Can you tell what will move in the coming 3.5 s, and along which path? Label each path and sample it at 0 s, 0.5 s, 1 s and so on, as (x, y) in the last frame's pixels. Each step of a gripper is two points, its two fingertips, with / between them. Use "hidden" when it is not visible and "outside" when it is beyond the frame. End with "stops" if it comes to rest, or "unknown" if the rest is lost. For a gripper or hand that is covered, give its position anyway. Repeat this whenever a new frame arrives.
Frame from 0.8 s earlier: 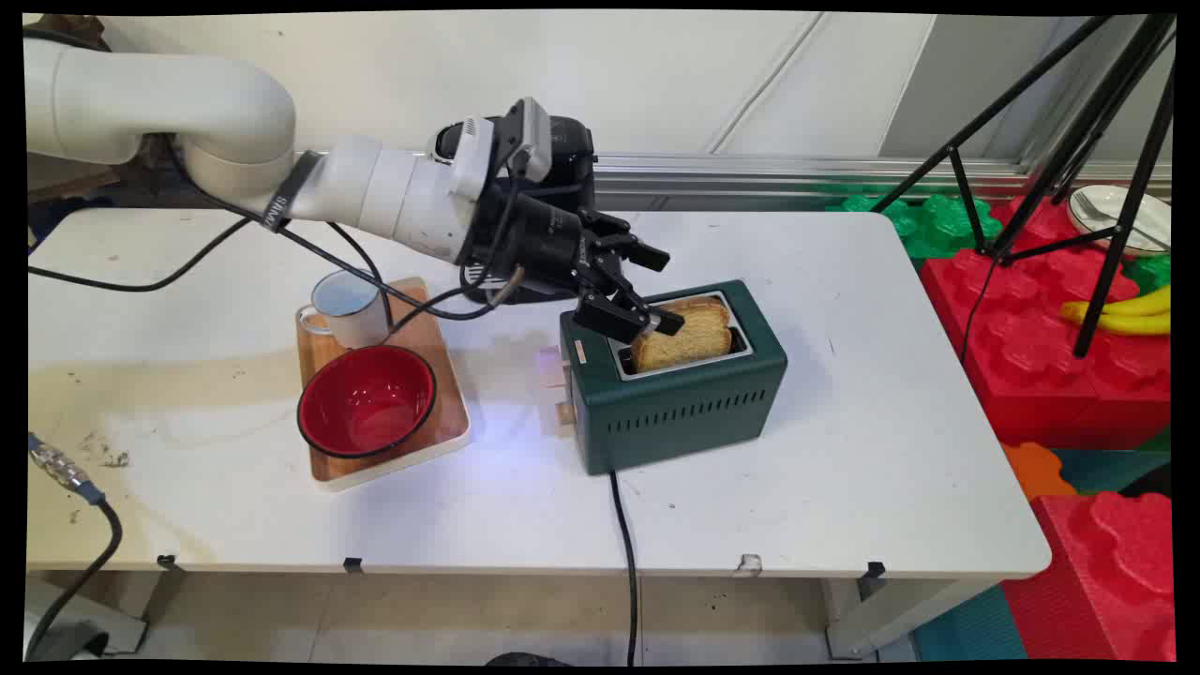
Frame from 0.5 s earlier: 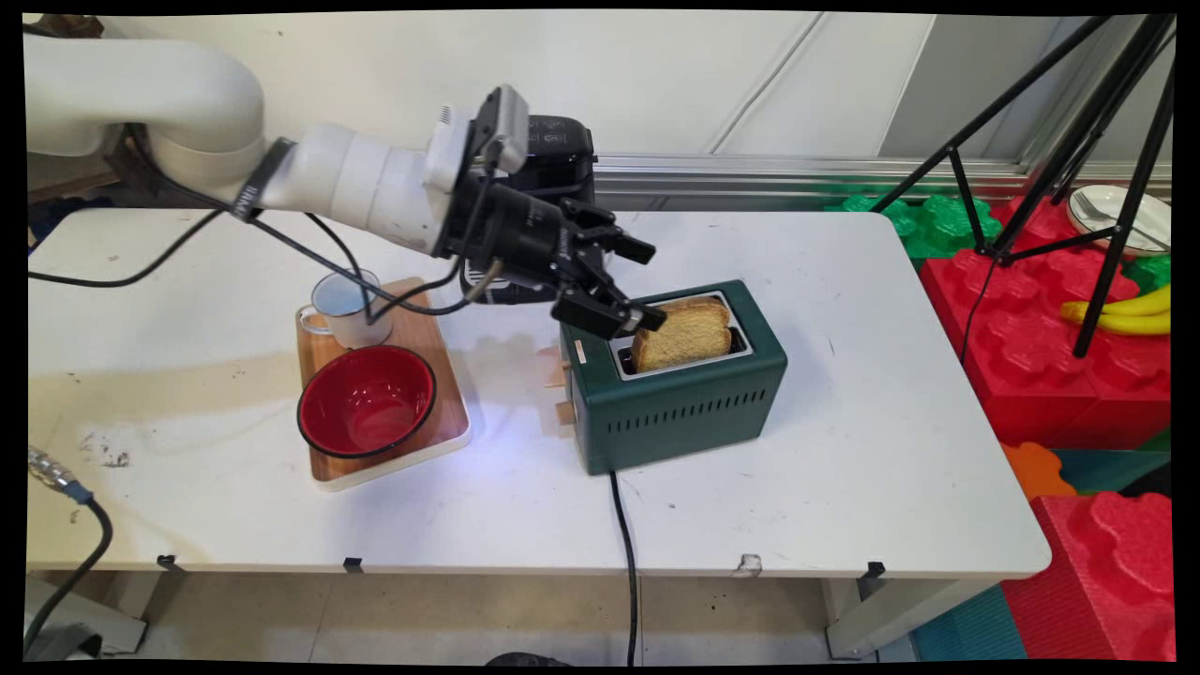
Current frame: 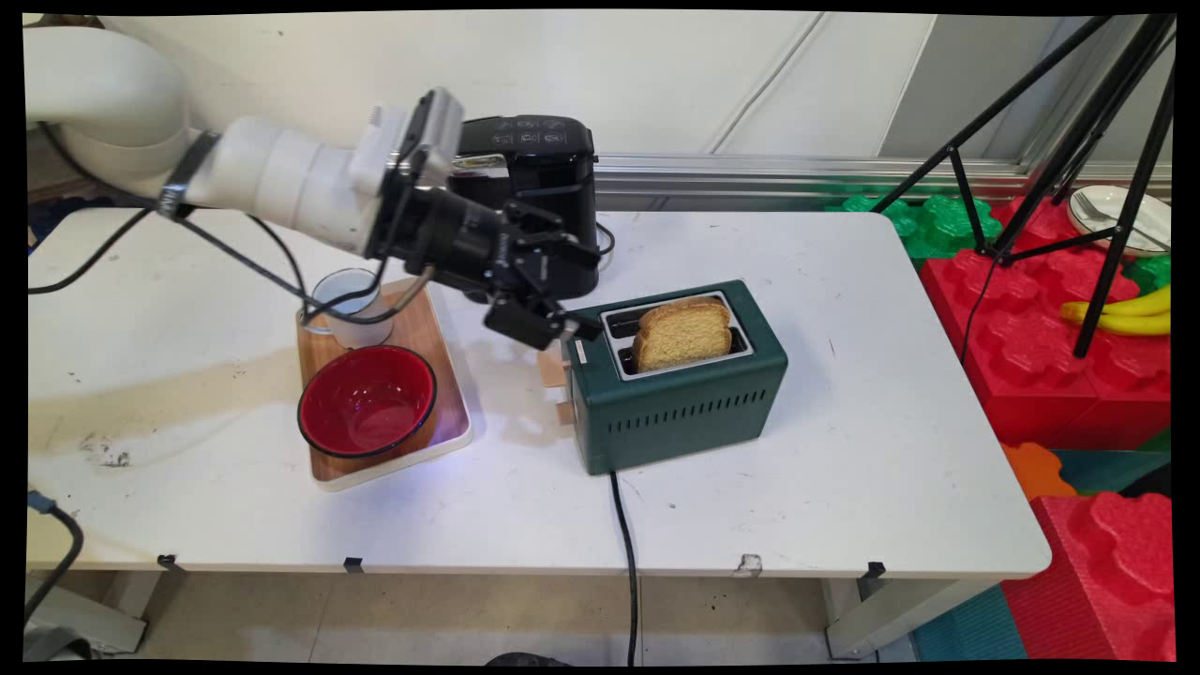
slice of bread: (682, 341) (682, 341) (682, 341) (682, 342) (682, 347) (682, 357) (680, 365) (679, 369)
pale pink toaster lever: (551, 367) (551, 367) (551, 367) (552, 368) (553, 373) (553, 384) (552, 392) (551, 396)
robot gripper: (598, 332)/(600, 261) (540, 355)/(546, 282) (535, 357)/(540, 319) (536, 360)/(540, 353) (547, 370)/(551, 363) (555, 376)/(559, 369) (554, 384)/(558, 376) (553, 386)/(557, 377)

